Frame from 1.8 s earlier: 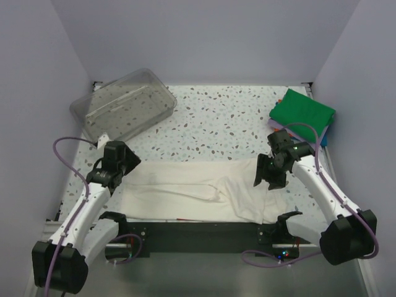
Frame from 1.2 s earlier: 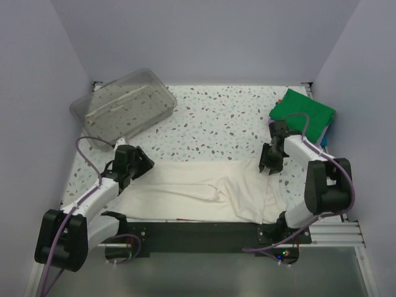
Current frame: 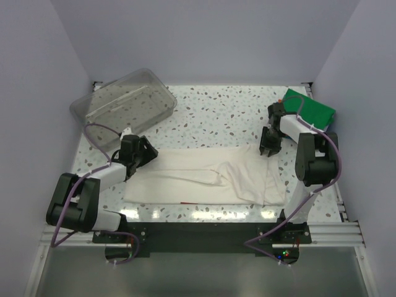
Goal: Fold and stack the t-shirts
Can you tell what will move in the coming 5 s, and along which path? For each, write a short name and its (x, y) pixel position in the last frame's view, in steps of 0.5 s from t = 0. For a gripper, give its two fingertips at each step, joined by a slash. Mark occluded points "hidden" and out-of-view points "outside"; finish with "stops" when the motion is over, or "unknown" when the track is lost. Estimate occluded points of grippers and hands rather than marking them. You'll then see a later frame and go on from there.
robot's left gripper: (146, 158)/(156, 152) (141, 161)/(153, 155) (139, 165)/(151, 158) (138, 167)/(151, 161) (138, 170)/(151, 163) stops
robot's right gripper: (262, 154)/(268, 155) (235, 156)/(244, 157) (221, 187)/(230, 186) (227, 191)/(236, 189) (236, 187)/(245, 185) (238, 187)/(244, 186) (241, 188)/(242, 187) (239, 188)/(240, 188) (230, 192)/(231, 192) (224, 197)/(225, 197) (218, 196)/(219, 196)

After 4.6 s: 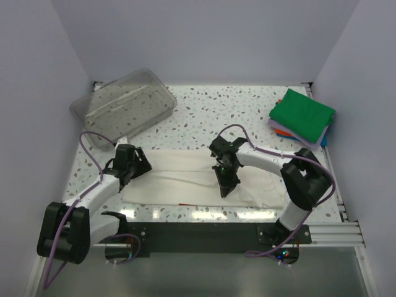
white t-shirt with red Coca-Cola print: (204, 178) (204, 178) (204, 178) (205, 177) (206, 173) (204, 163) (204, 161) (204, 159) (204, 157) (201, 153) (205, 155)
robot's left gripper: (136, 171)/(150, 165) (135, 171)/(149, 165) (134, 159)/(148, 154) (153, 160)/(167, 156) (148, 164)/(164, 159) (142, 176)/(158, 169) (148, 169)/(164, 164) (155, 170)/(170, 166) (156, 177)/(171, 172) (169, 183)/(182, 181) (185, 189)/(197, 190)
robot's right gripper: (222, 196)/(223, 196) (215, 196)/(222, 195) (217, 178)/(233, 177) (245, 164)/(261, 167) (242, 153)/(258, 155) (234, 129)/(248, 131) (232, 122)/(248, 125) (236, 151)/(251, 153) (235, 142)/(250, 144) (227, 122)/(241, 125) (222, 115)/(236, 119)

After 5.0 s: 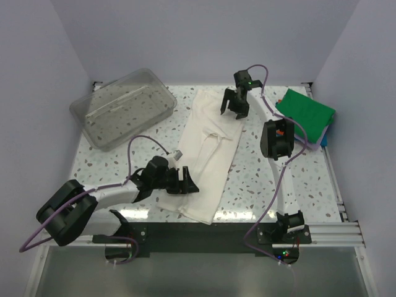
white t-shirt with red Coca-Cola print: (205, 155) (207, 156) (208, 158) (210, 159) (210, 159) (210, 159) (210, 159) (210, 159) (210, 160) (211, 156) (213, 149)
robot's left gripper: (186, 190)/(198, 190) (196, 198)/(209, 201) (176, 191)/(193, 194) (163, 198)/(181, 200) (163, 200)/(179, 201) (162, 205)/(177, 207) (165, 210)/(175, 210) (170, 213)/(176, 214) (173, 216)/(173, 216) (179, 202)/(179, 202) (180, 183)/(180, 183)
robot's right gripper: (221, 115)/(236, 119) (220, 113)/(234, 117) (223, 115)/(240, 118) (227, 197)/(241, 197) (226, 215)/(235, 215) (224, 224)/(231, 224) (228, 226)/(230, 226) (228, 226)/(230, 226) (231, 227)/(231, 227) (231, 217)/(231, 217) (234, 198)/(235, 198)

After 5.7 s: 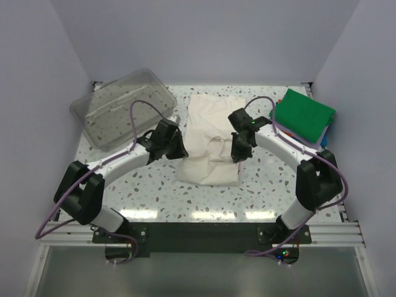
robot's left gripper: (187, 155)/(187, 155) (189, 139)/(189, 139) (187, 134)/(192, 132) (181, 136)/(194, 133) (178, 149)/(190, 147) (177, 162)/(188, 162) (177, 164)/(186, 163) (181, 166)/(188, 166) (187, 166)/(187, 166) (184, 164)/(184, 164) (183, 164)/(183, 164)
robot's right gripper: (235, 161)/(235, 161) (238, 146)/(239, 146) (238, 138)/(241, 139) (232, 129)/(247, 132) (237, 155)/(250, 158) (238, 169)/(248, 171) (237, 171)/(245, 172) (238, 171)/(244, 172) (239, 172)/(239, 172) (240, 173)/(240, 173) (242, 172)/(242, 172)

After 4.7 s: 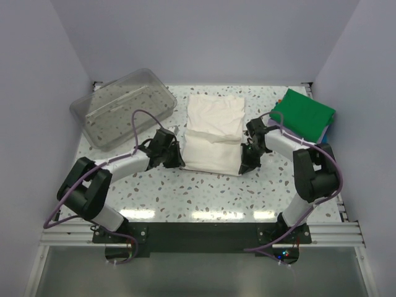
white t-shirt with red Coca-Cola print: (214, 135) (215, 136) (215, 145) (217, 150) (218, 151) (220, 146) (220, 143) (220, 141) stops
robot's left gripper: (184, 164)/(184, 164) (183, 159)/(183, 159) (181, 168)/(181, 168) (185, 158)/(185, 158) (190, 147)/(190, 147) (190, 133)/(190, 133) (189, 126)/(189, 126) (184, 118)/(197, 114) (180, 127)/(194, 124) (179, 135)/(193, 132) (184, 142)/(193, 140)
robot's right gripper: (240, 173)/(241, 173) (244, 168)/(244, 168) (249, 173)/(249, 173) (252, 161)/(252, 161) (248, 146)/(248, 146) (250, 125)/(250, 125) (243, 114)/(243, 114) (230, 109)/(248, 113) (233, 121)/(252, 123) (235, 132)/(254, 134) (239, 132)/(256, 137)

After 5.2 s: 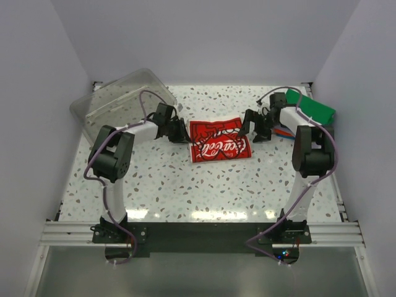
white t-shirt with red Coca-Cola print: (220, 140) (220, 140) (220, 140) (219, 141) (221, 141) (239, 131) (254, 115) (266, 96) (284, 90) (297, 94) (298, 106)
robot's left gripper: (189, 141)/(191, 141) (190, 142)/(190, 142) (190, 142)/(190, 142) (190, 142)/(192, 142) (185, 145)/(193, 144) (181, 153)/(188, 152) (179, 156)/(187, 155) (179, 156)/(187, 155) (179, 157)/(186, 156) (178, 158)/(186, 157) (177, 160)/(185, 159)
robot's right gripper: (238, 136)/(252, 141) (237, 136)/(250, 142) (227, 134)/(238, 140) (225, 140)/(227, 142) (232, 139)/(233, 139) (248, 123)/(249, 124) (264, 108)/(265, 108) (274, 91)/(276, 91) (296, 88)/(297, 89) (305, 90)/(306, 91) (314, 107)/(316, 108)

